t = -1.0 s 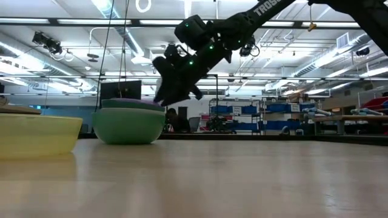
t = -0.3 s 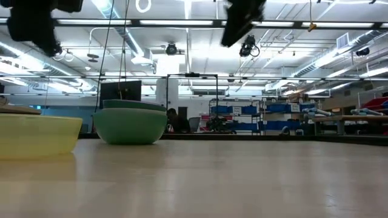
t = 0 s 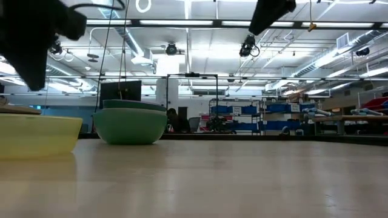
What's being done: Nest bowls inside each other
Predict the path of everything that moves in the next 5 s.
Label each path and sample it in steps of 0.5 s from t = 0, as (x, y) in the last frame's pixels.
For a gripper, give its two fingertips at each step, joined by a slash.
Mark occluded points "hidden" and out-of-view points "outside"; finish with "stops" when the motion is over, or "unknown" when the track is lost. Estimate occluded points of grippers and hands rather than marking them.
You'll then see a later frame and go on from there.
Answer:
translucent yellow bowl: (24, 136) (24, 136) (25, 119) (27, 129) (29, 137) (29, 137) (39, 133) (82, 114) (124, 94) (135, 92) (136, 96)
robot's left gripper: (37, 90)/(41, 88) (18, 113)/(21, 115) (14, 131)/(15, 132) (33, 119)/(33, 119) (28, 120)/(29, 121) (23, 123)/(27, 125) (40, 124)/(41, 124) (112, 44)/(112, 44) (121, 86)/(122, 86) (127, 86)/(133, 86) (130, 89)/(136, 88)
robot's right gripper: (249, 33)/(253, 35) (253, 43)/(256, 44) (251, 41)/(255, 43) stops

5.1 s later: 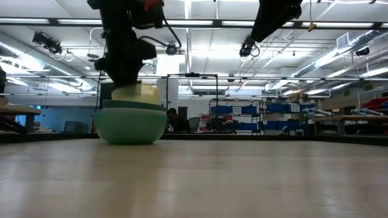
translucent yellow bowl: (136, 96) (135, 109) stops
robot's left gripper: (128, 96)/(133, 96) (131, 73)/(136, 72) outside outside (109, 2)/outside (111, 44)/(109, 37) (110, 71)/(109, 67) (108, 77)/(108, 74) stops
robot's right gripper: (252, 39)/(256, 42) (254, 38)/(257, 41) outside outside outside (318, 2)/(308, 11) (313, 52)/(305, 57) (314, 59)/(305, 64) stops

